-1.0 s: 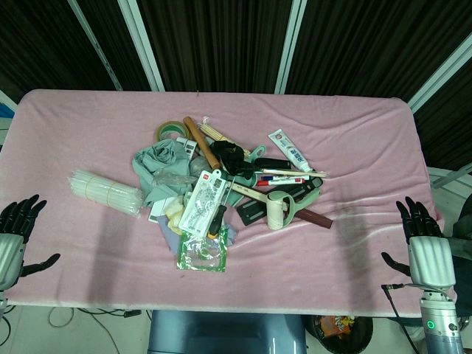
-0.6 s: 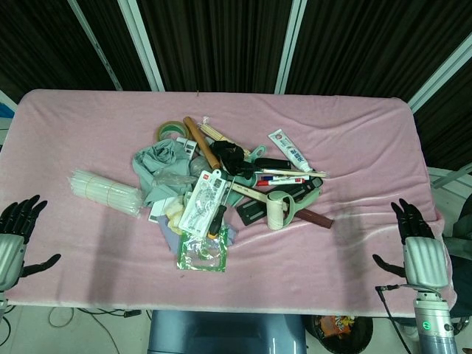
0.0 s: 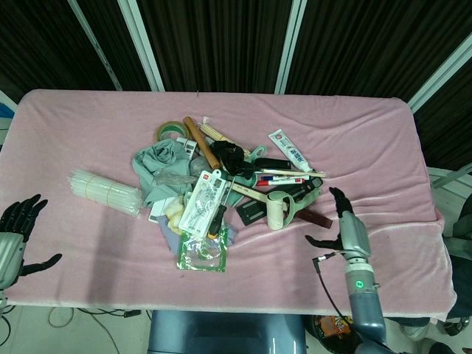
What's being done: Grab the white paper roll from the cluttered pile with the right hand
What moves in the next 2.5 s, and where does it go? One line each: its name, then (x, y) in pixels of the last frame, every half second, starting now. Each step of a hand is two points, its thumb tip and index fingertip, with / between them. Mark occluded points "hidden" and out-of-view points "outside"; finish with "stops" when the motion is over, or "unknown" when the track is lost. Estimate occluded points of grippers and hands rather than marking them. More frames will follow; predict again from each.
white paper lint roll with green handle: (287, 208) (287, 208) (279, 204) (277, 201) (296, 199) (321, 197)
brown and cream folded fan: (277, 202) (277, 202) (275, 200) (269, 203) (266, 210) (268, 213)
right robot hand: (306, 236)/(330, 188) (279, 227)/(304, 184) (266, 221)/(273, 189) (272, 217)/(274, 189) (297, 213)/(297, 188) (317, 210)/(322, 187)

